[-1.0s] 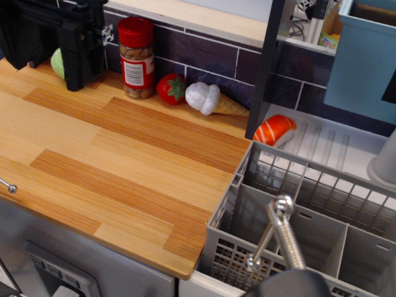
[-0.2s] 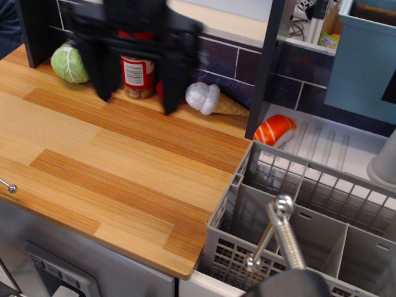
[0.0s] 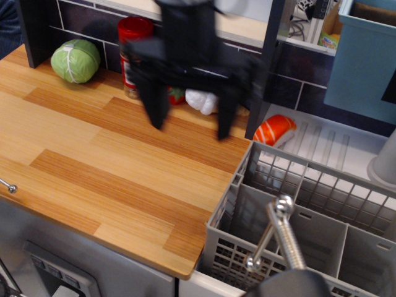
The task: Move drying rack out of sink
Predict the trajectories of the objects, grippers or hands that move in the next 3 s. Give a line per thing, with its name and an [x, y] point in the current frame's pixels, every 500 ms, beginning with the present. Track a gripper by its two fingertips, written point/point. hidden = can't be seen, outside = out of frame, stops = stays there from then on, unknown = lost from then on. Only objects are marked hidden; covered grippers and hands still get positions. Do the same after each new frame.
gray plastic drying rack: [311, 230] [311, 230] [311, 230] [311, 231] [312, 231] [307, 198] [290, 152]
black robot gripper: [158, 129]/[222, 140] [219, 193]/[278, 209] [257, 247]/[313, 267] [266, 249]/[304, 263] [275, 251]/[291, 256] [279, 200]/[295, 205] [246, 123]/[264, 128]

